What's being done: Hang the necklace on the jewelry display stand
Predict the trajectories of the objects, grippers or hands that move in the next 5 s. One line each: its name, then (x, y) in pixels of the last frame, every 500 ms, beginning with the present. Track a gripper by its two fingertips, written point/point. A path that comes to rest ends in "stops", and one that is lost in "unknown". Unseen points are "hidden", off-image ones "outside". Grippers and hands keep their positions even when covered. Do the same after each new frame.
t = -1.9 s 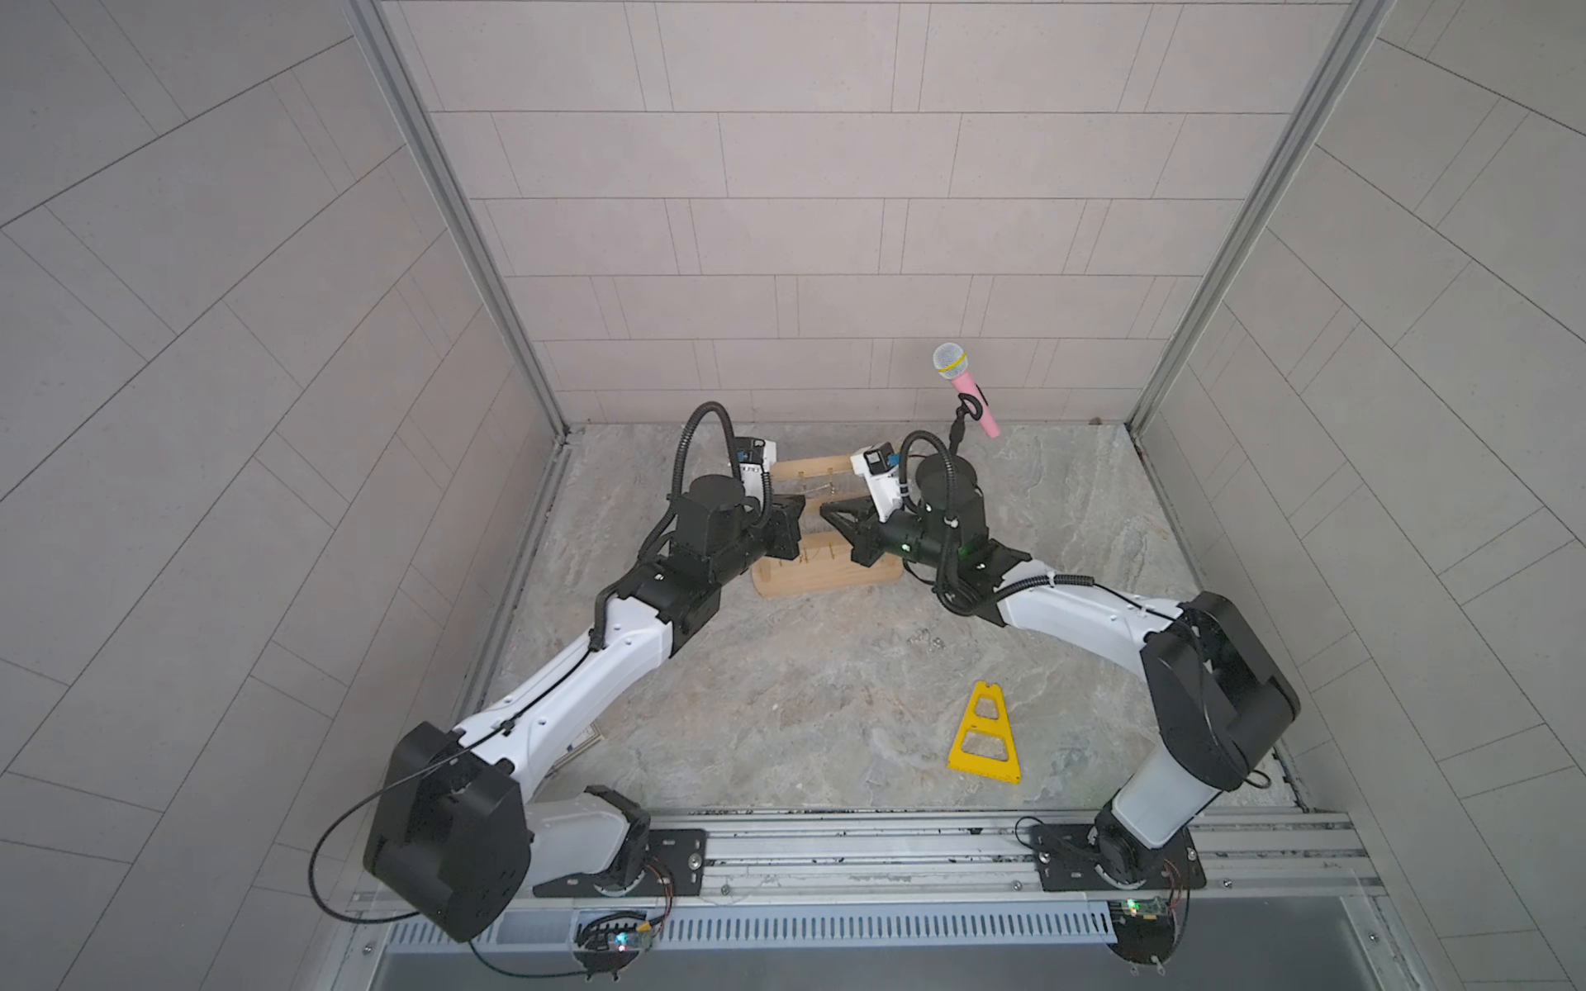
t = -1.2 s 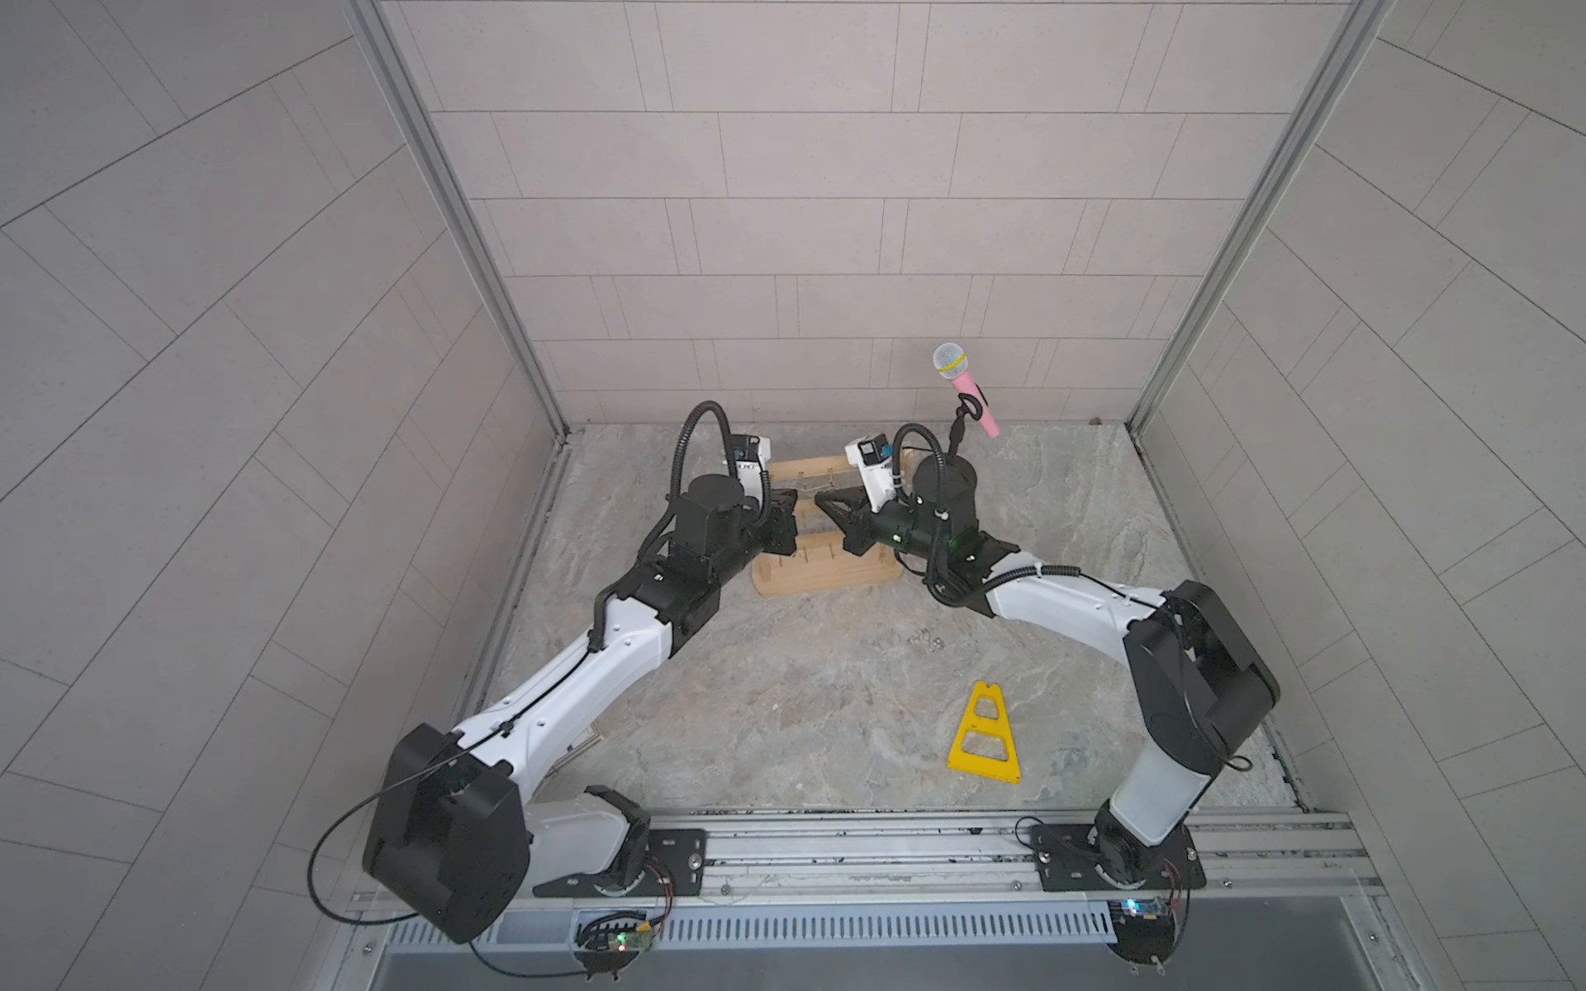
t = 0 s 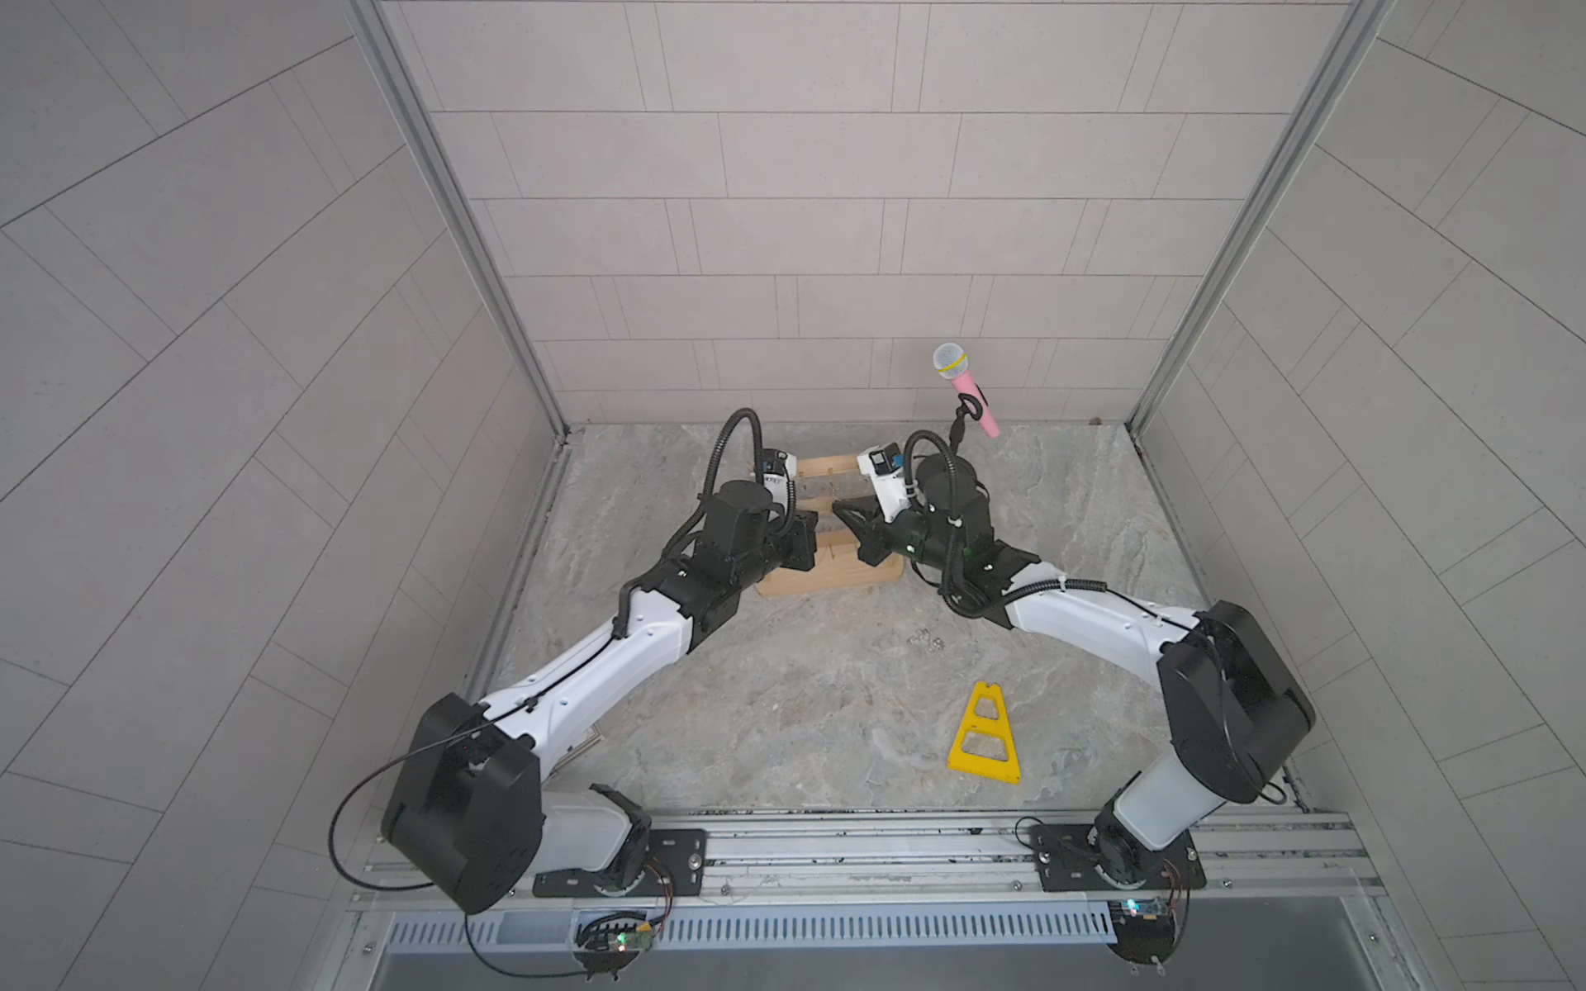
left gripper: (815, 510)/(818, 515) (819, 510)/(821, 515) (822, 510)/(825, 515) (823, 510)/(825, 515) (823, 512)/(827, 517) (807, 519)/(818, 524) (773, 548)/(788, 553) (751, 577)/(766, 585) stops
right gripper: (833, 503)/(833, 508) (836, 502)/(836, 507) (839, 501)/(839, 506) (840, 500)/(838, 507) (846, 496)/(838, 508) (861, 507)/(852, 520) (872, 530)/(862, 543) (857, 550)/(848, 562) (848, 534)/(837, 546) (838, 518)/(826, 529) (830, 505)/(818, 515)

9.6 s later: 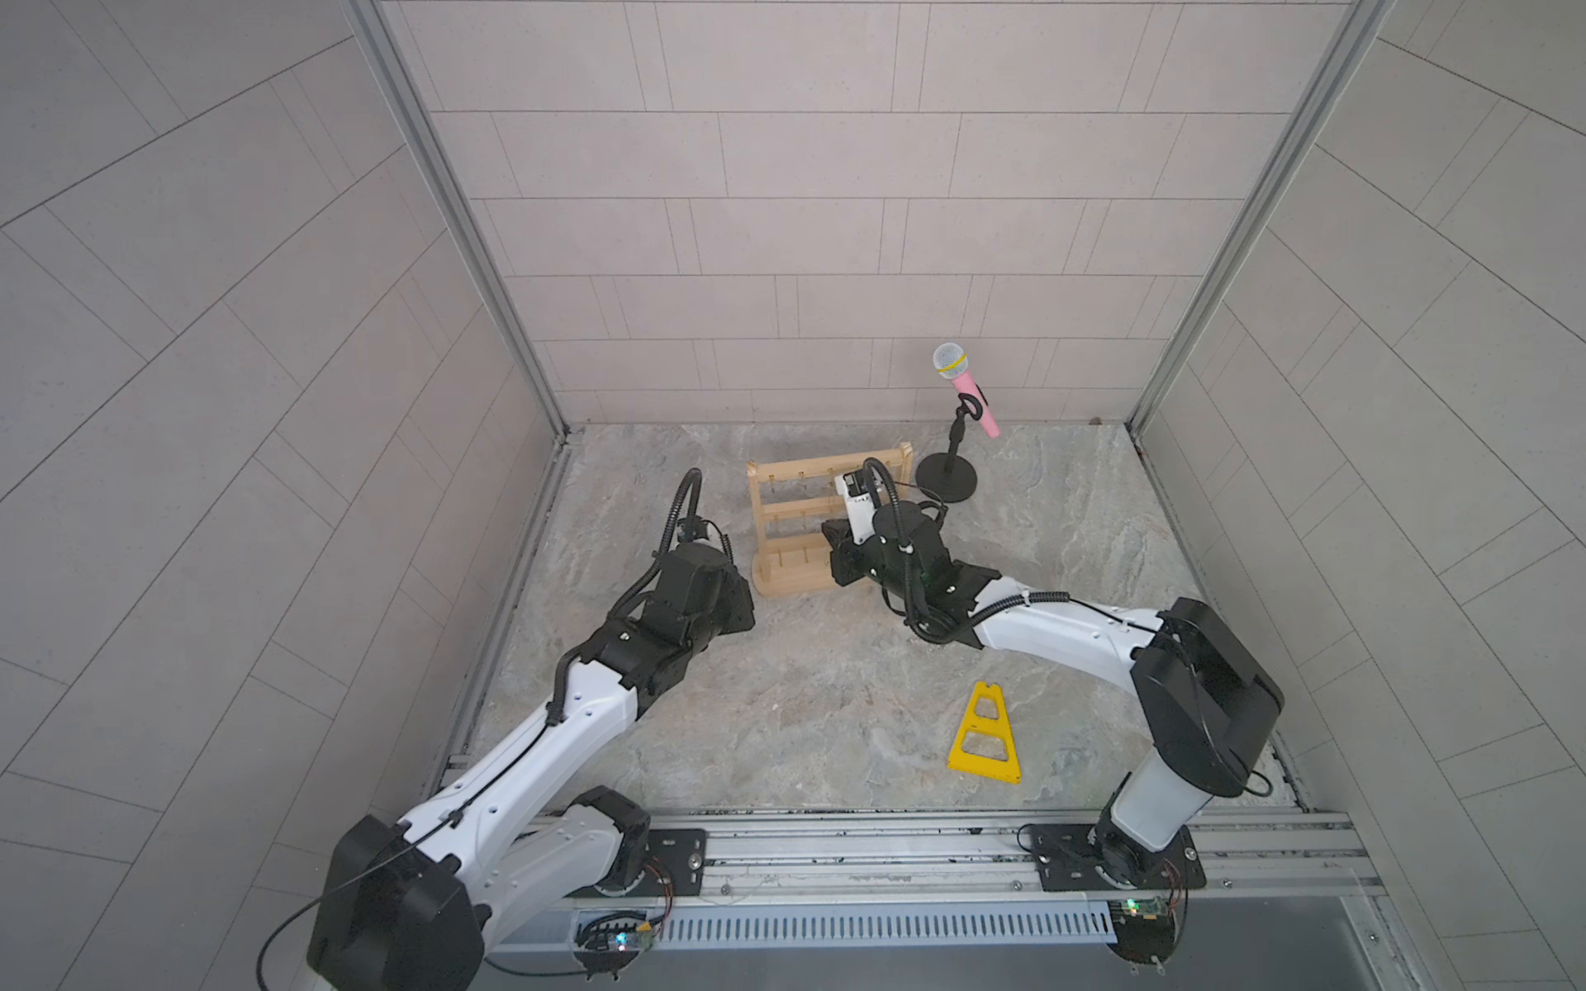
right gripper: (823, 520)/(820, 525) (828, 519)/(815, 529) (845, 520)/(828, 532) (882, 526)/(865, 537) (919, 532)/(902, 542) (938, 586)/(924, 600) (931, 612)/(918, 629) (916, 613)/(905, 628) stops

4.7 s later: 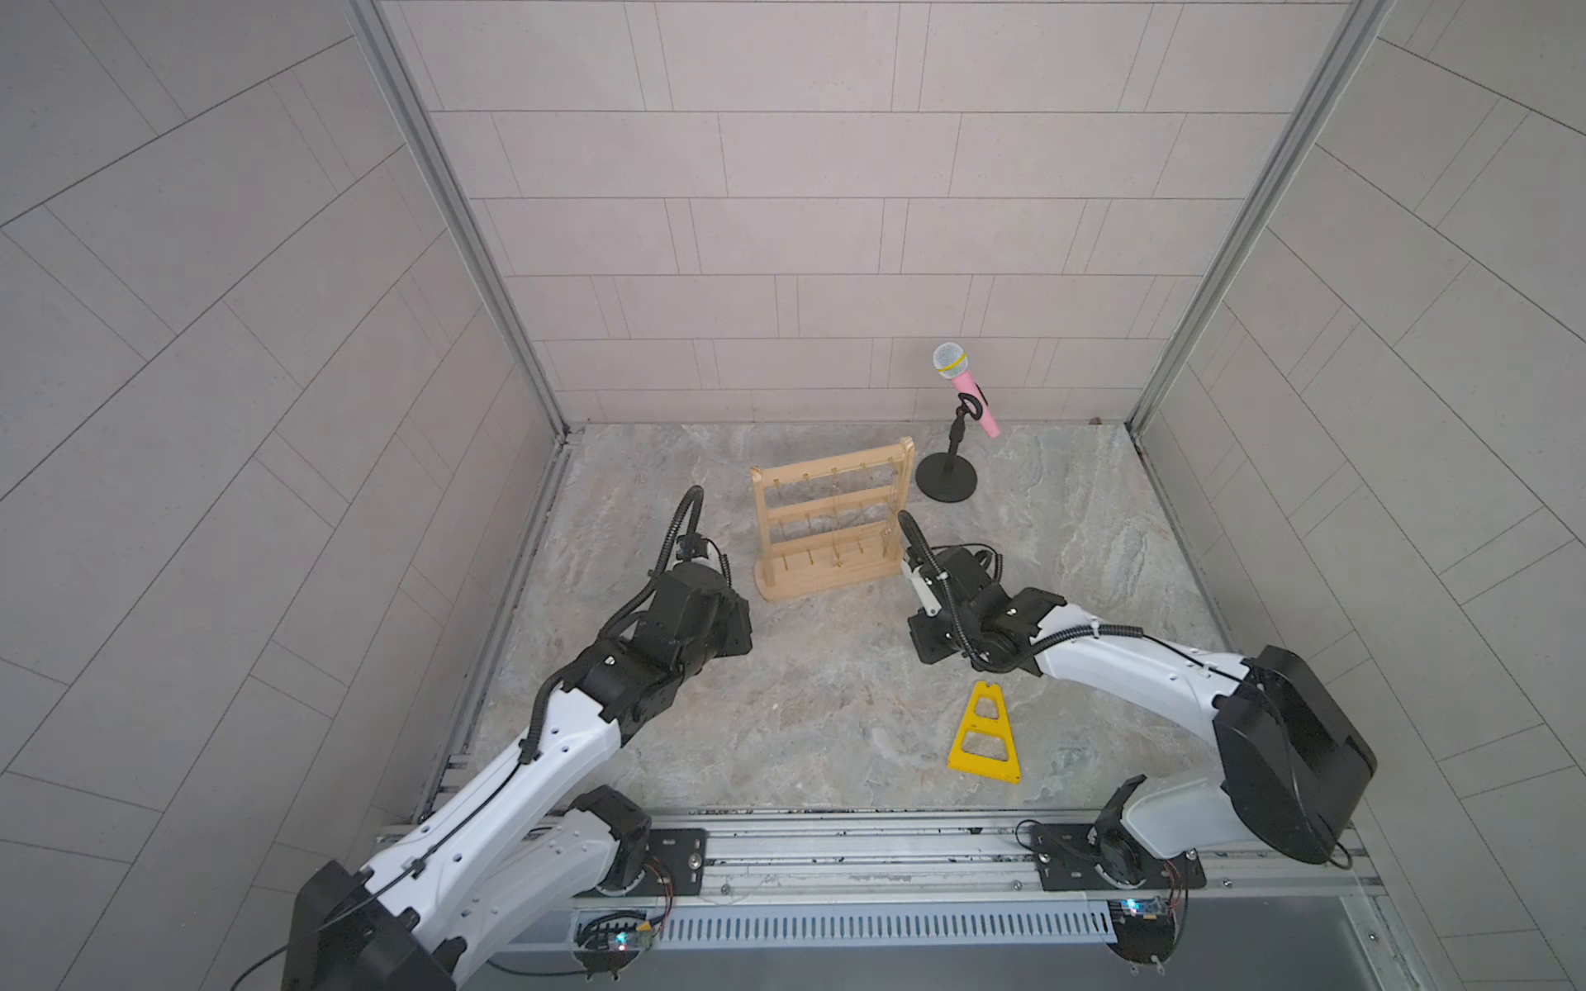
left gripper: (731, 605)/(748, 612) (735, 606)/(753, 613) (739, 607)/(757, 614) (744, 606)/(762, 614) (770, 604)/(786, 614) (814, 611)/(826, 621) (805, 607)/(818, 617) (797, 603)/(809, 613) (802, 604)/(814, 614) (818, 610)/(829, 620) (834, 616)/(845, 626)
right gripper: (912, 614)/(907, 622) (910, 618)/(903, 626) (908, 621)/(899, 630) (906, 620)/(899, 627) (916, 607)/(910, 615) (930, 590)/(922, 600) (920, 605)/(913, 614) (911, 620)/(903, 627) (908, 613)/(904, 618) (918, 591)/(914, 596) (927, 569)/(925, 574)

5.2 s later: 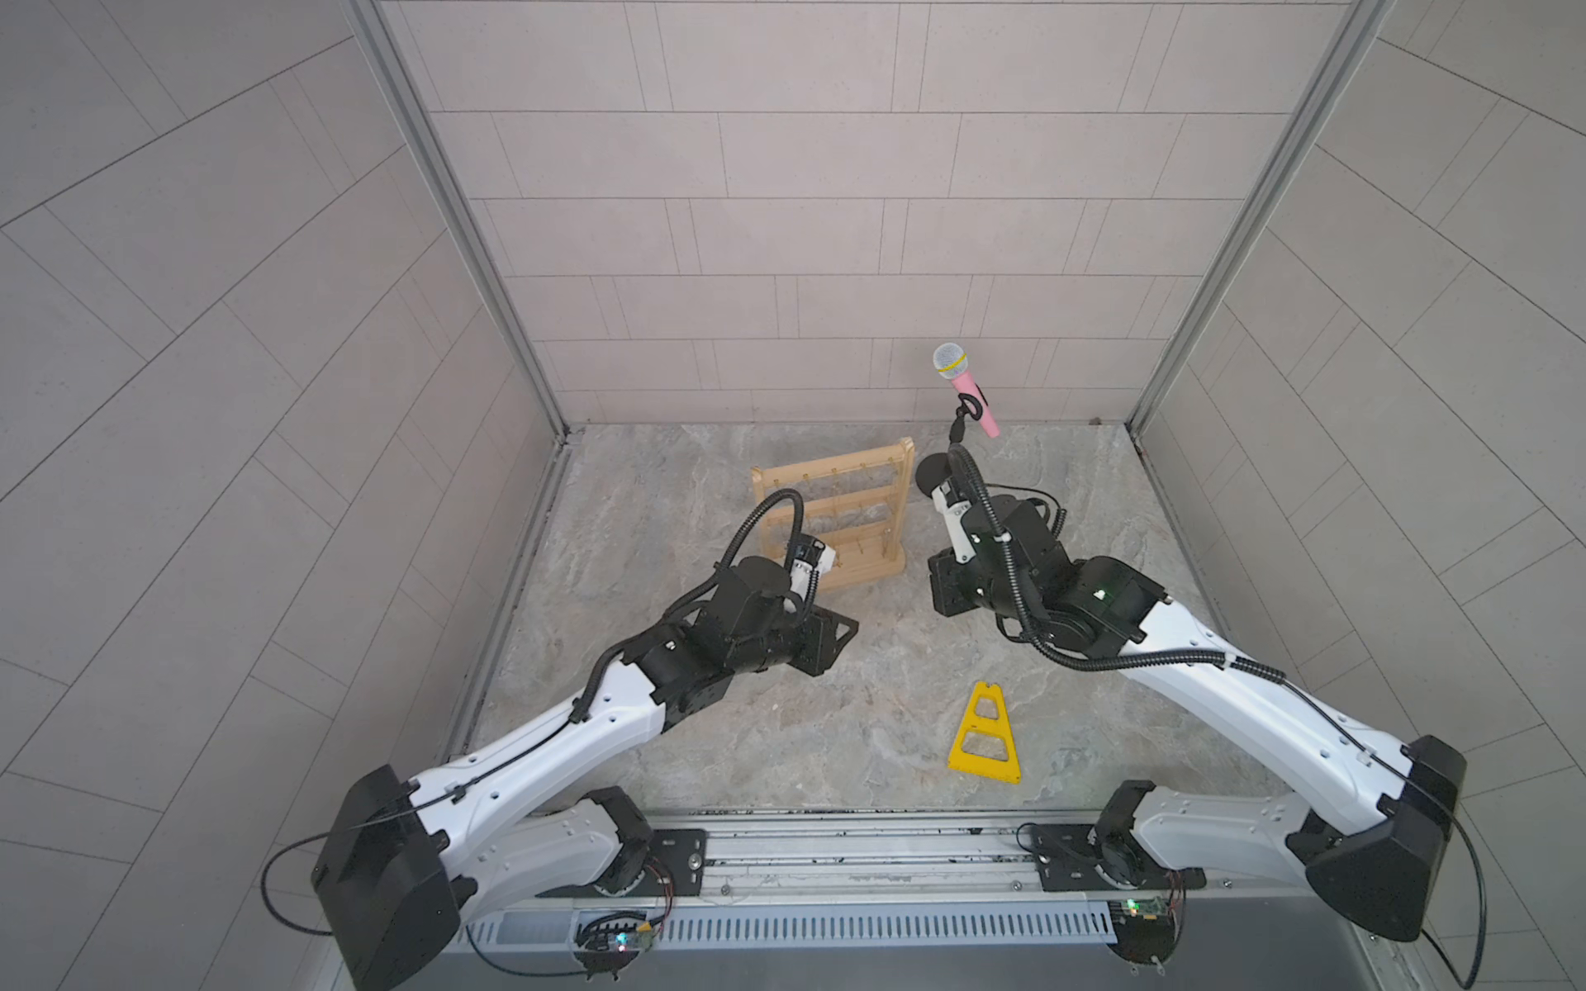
thin chain necklace: hidden (912, 577) (898, 575) (891, 577) (888, 577) (887, 577) (887, 577) (888, 580) (891, 589) (893, 599) (893, 606)
left gripper: (852, 617)/(860, 627) (887, 605)/(892, 614) (898, 594)/(900, 602) (904, 590)/(906, 598) (902, 588)/(903, 593) (902, 587)/(902, 592) (902, 589)/(902, 594) (900, 589)/(900, 594) (894, 577)/(894, 582) (891, 566)/(891, 571) (888, 557)/(888, 562)
right gripper: (929, 557)/(927, 562) (914, 538)/(914, 543) (900, 542)/(900, 547) (893, 545)/(893, 550) (890, 545)/(890, 550) (890, 545)/(890, 550) (890, 544)/(890, 549) (891, 546)/(891, 551) (895, 558)/(895, 564) (900, 569)/(898, 578) (901, 576)/(898, 586)

